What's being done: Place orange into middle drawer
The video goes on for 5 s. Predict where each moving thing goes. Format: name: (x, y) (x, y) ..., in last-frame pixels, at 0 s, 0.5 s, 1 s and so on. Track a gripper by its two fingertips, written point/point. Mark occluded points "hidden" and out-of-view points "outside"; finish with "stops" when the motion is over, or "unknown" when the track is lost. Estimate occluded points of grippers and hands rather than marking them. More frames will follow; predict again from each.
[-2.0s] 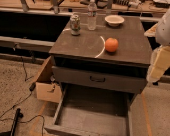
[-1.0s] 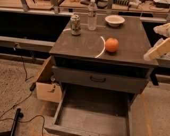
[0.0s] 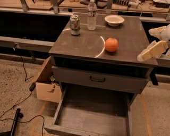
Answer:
orange: (112, 45) (112, 45) (112, 45) (112, 45) (112, 45) (115, 44) (118, 45) (118, 49) (110, 61) (103, 75) (101, 85)
white robot gripper with yellow fingers: (139, 59)/(150, 32) (127, 56)/(140, 32) (117, 54)/(130, 34) (110, 52)/(123, 35) (107, 48)/(114, 37) (111, 47)/(115, 37) (114, 48)/(118, 37) (114, 52)/(117, 40) (107, 66)/(109, 52) (99, 81)/(102, 65) (97, 91)/(100, 75)

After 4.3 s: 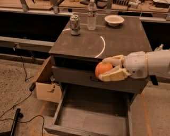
orange: (104, 71) (102, 81) (99, 91) (97, 99) (95, 103) (94, 107) (94, 108) (94, 109) (93, 110) stops
white robot gripper with yellow fingers: (100, 77)/(103, 61) (98, 87)/(101, 72) (95, 98)/(99, 83) (93, 105)/(97, 91) (91, 109)/(96, 95) (89, 112)/(94, 99) (90, 113)/(95, 101) (90, 114)/(95, 102) (89, 115)/(94, 104) (88, 115)/(93, 104) (88, 119)/(97, 103)

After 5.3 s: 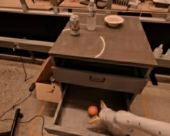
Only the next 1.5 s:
orange: (93, 111) (98, 112) (103, 113) (106, 114)
white robot gripper with yellow fingers: (89, 122)/(101, 101) (99, 120)/(108, 104) (108, 117)/(115, 108) (114, 115)/(120, 110)

